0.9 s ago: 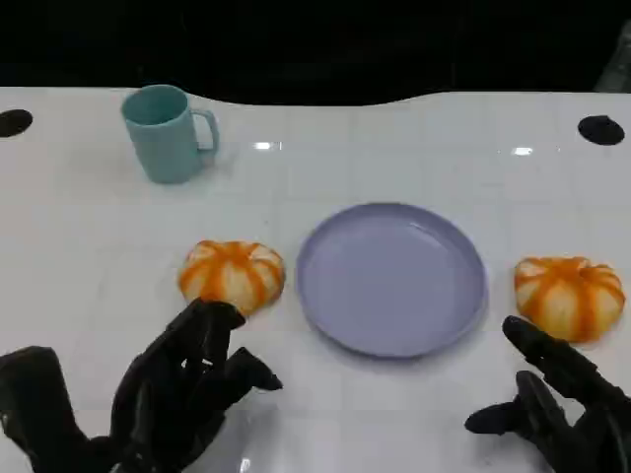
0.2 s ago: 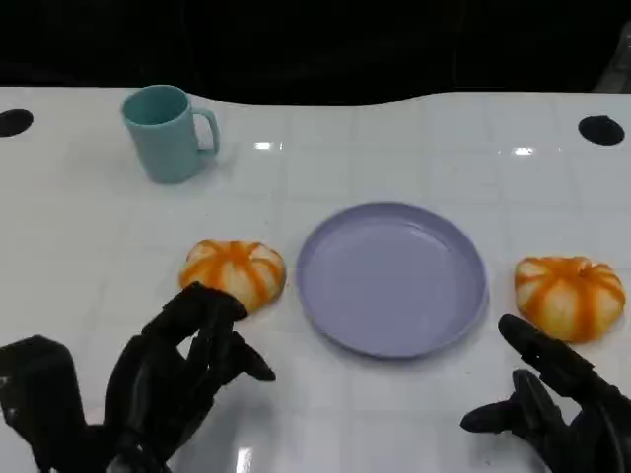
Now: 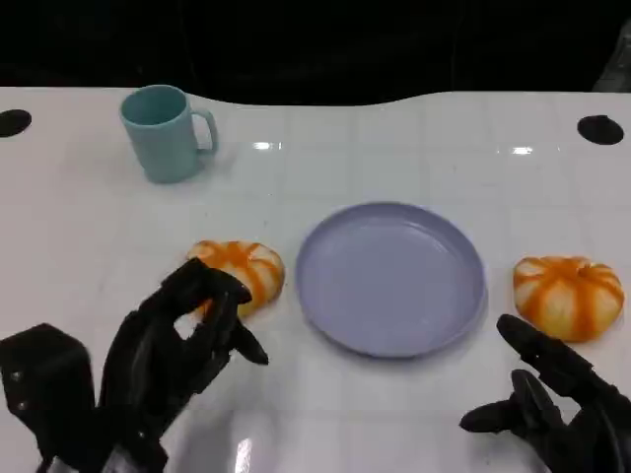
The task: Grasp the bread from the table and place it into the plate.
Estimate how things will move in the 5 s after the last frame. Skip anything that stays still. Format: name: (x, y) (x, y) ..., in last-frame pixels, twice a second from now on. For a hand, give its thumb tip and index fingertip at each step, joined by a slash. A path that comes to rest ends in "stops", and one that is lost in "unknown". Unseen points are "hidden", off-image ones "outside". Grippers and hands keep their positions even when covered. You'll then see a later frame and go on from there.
orange striped bread roll: (232, 278) (232, 278) (232, 278) (233, 277) (235, 276) (235, 252) (253, 169) (363, 188) (396, 224) (401, 244) (407, 289)
left black robot hand: (266, 362)/(249, 298) (265, 316)/(279, 235) (240, 322)/(262, 213) (242, 315)/(260, 229) (244, 308)/(258, 245) (245, 284)/(247, 231) (266, 202)/(258, 149) (352, 227)/(369, 163) (381, 262)/(406, 202) (382, 273)/(415, 216) (380, 254)/(412, 198)

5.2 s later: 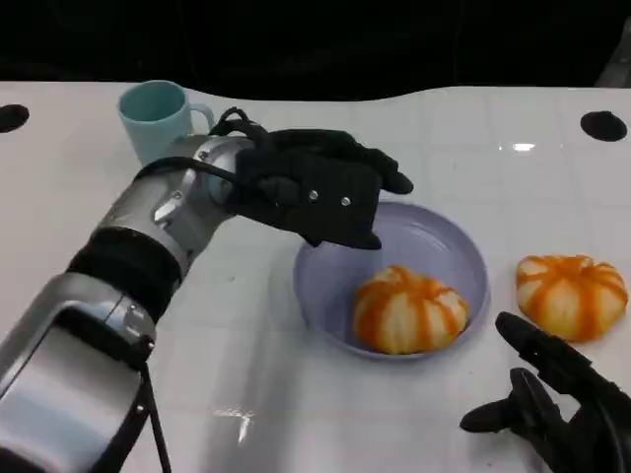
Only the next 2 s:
left black robot hand: (379, 244)/(410, 188) (349, 240)/(375, 178) (321, 276)/(317, 200) (298, 330)/(276, 256) (277, 389)/(240, 319)

